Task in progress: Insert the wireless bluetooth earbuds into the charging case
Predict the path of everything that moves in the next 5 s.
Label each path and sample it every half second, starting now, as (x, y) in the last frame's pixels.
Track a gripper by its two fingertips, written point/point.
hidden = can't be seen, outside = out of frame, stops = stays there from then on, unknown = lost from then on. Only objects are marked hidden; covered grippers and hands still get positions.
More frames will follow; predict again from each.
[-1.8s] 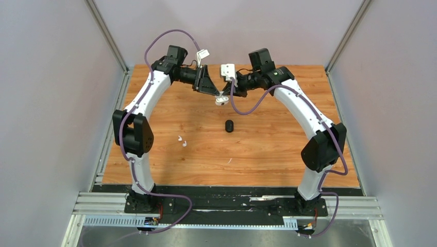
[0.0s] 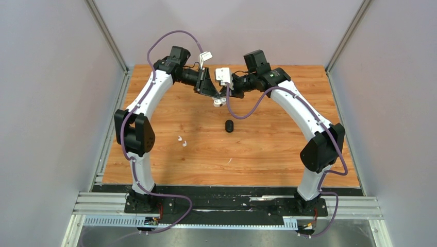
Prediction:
white charging case: (220, 101) (219, 99) (216, 98) (195, 97) (176, 97) (171, 98) (169, 98) stops
robot's left gripper: (219, 96)/(220, 96) (219, 97)/(220, 97) (217, 93)/(218, 93) (190, 89)/(192, 89) (174, 95)/(176, 94) (166, 95)/(169, 94) (164, 95)/(167, 94) (165, 96)/(167, 95) stops
robot's right gripper: (220, 95)/(220, 94) (221, 97)/(220, 89) (227, 93)/(229, 84) (221, 106)/(224, 101) (200, 125)/(200, 121) (185, 141)/(184, 136) (179, 143)/(179, 136) (181, 144)/(181, 137) (186, 149)/(185, 143) (184, 150)/(184, 144) (188, 147)/(188, 145)

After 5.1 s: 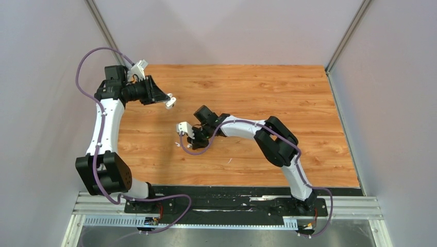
white charging case: (171, 102) (170, 101) (169, 99) (169, 100) (173, 101) (180, 103) stops
white earbud 1: (189, 145) (192, 146) (193, 147) hidden hidden hidden (229, 169) stops
robot's left gripper: (167, 98)/(169, 98) (167, 100)/(169, 99) (165, 96)/(167, 95) (165, 97)/(168, 96) (167, 97)/(169, 97) (179, 100)/(181, 100) (183, 102)/(185, 102) (181, 100)/(183, 100) (179, 100)/(182, 100) stops
robot's right gripper: (194, 148)/(193, 147) (207, 143)/(206, 138) (193, 151)/(191, 144) (192, 152)/(191, 147) (195, 148)/(195, 146) (217, 148)/(217, 148) (228, 137)/(229, 136) (228, 150)/(227, 145) (231, 167)/(223, 162) (232, 173)/(225, 170) (230, 174)/(225, 172)

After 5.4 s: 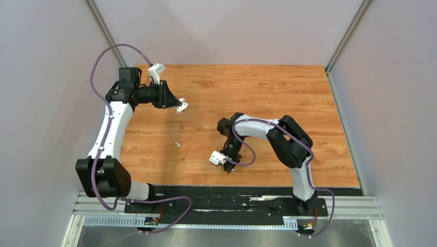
white charging case: (182, 106) (183, 103) (183, 98) (183, 102) (183, 105) (183, 106) (183, 106) (184, 107) (193, 107) (213, 104) (213, 99)
white earbud 1: (233, 169) (235, 158) (236, 156) (236, 156) (236, 156) (236, 156) (236, 156) (236, 154) (236, 151) hidden (216, 92)
robot's left gripper: (179, 103)/(182, 103) (181, 100)/(183, 101) (181, 95)/(183, 95) (181, 101)/(183, 102) (181, 102)/(183, 103) (181, 103)/(183, 103) (181, 103)/(183, 104) (181, 103)/(183, 104) (191, 106)/(194, 107) (211, 98)/(213, 97) (212, 94)/(214, 93)
robot's right gripper: (229, 173)/(226, 171) (228, 156)/(228, 154) (226, 147)/(227, 142) (240, 158)/(235, 152) (240, 158)/(236, 153) (239, 157)/(235, 153) (238, 158)/(234, 154) (237, 157)/(235, 155) (235, 138)/(234, 136) (223, 102)/(223, 100) (218, 94)/(219, 92)

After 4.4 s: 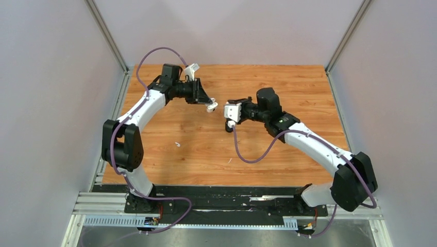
white charging case: (212, 106) (213, 100) (212, 98) (208, 102) (210, 99) stops
white earbud 1: hidden hidden (216, 92) (214, 91) (210, 99) stops
robot's left gripper: (209, 102)/(211, 102) (212, 94)/(214, 93) (211, 93)/(213, 92) (205, 99)/(208, 98) (206, 97)/(208, 96) stops
robot's right gripper: (227, 106)/(227, 104) (219, 96)/(219, 94) (216, 95)/(217, 93) (214, 93)/(215, 91) (209, 103)/(210, 101) (208, 103)/(209, 101) (209, 101)/(210, 99) stops

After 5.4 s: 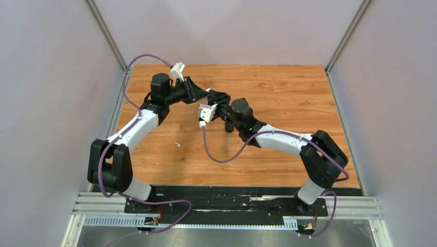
white charging case: (210, 95) (208, 99) (193, 102) (180, 102) (174, 103) (175, 104) (175, 105) (176, 105) (181, 106) (195, 108) (203, 108)
robot's left gripper: (208, 94)/(210, 94) (207, 97)/(209, 97) (180, 103)/(183, 102) (170, 100)/(172, 99) (170, 101)/(172, 100) (171, 103)/(173, 102) (171, 103)/(174, 102) (171, 103)/(174, 102) (172, 103)/(175, 102) (196, 106)/(198, 105) (207, 106)/(209, 105)
robot's right gripper: (209, 96)/(210, 91) (211, 100)/(214, 90) (205, 128)/(203, 117) (206, 145)/(203, 140) (199, 149)/(196, 144) (199, 151)/(197, 147) (199, 152)/(196, 147) (198, 151)/(195, 148) (200, 149)/(199, 147) (211, 104)/(211, 102) (209, 100)/(210, 98)

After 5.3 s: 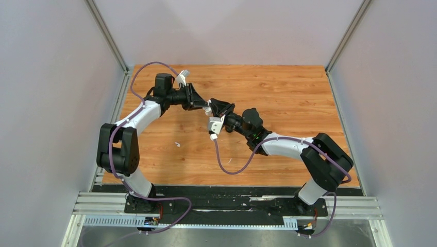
white charging case: (208, 107) (209, 106) (209, 106) (210, 102) (210, 102) (210, 103) (210, 103) (205, 107) (196, 110) (192, 110) (188, 109)
white earbud 1: (210, 103) (209, 103) (208, 104) (208, 105) (208, 106) hidden hidden hidden (223, 134) stops
robot's left gripper: (207, 106)/(209, 105) (207, 105)/(209, 104) (207, 104)/(209, 103) (209, 101)/(210, 100) (208, 101)/(210, 100) (208, 102)/(210, 101) (208, 102)/(209, 101) (206, 103)/(208, 102) (191, 107)/(194, 107) (186, 106)/(188, 106) (185, 106)/(188, 106)
robot's right gripper: (210, 103)/(210, 101) (208, 104)/(209, 102) (208, 105)/(209, 103) (209, 105)/(209, 103) (209, 105)/(209, 103) (208, 109)/(208, 104) (208, 116)/(209, 108) (210, 118)/(211, 109) (225, 133)/(225, 129) (228, 138)/(229, 134) (227, 135)/(228, 130)

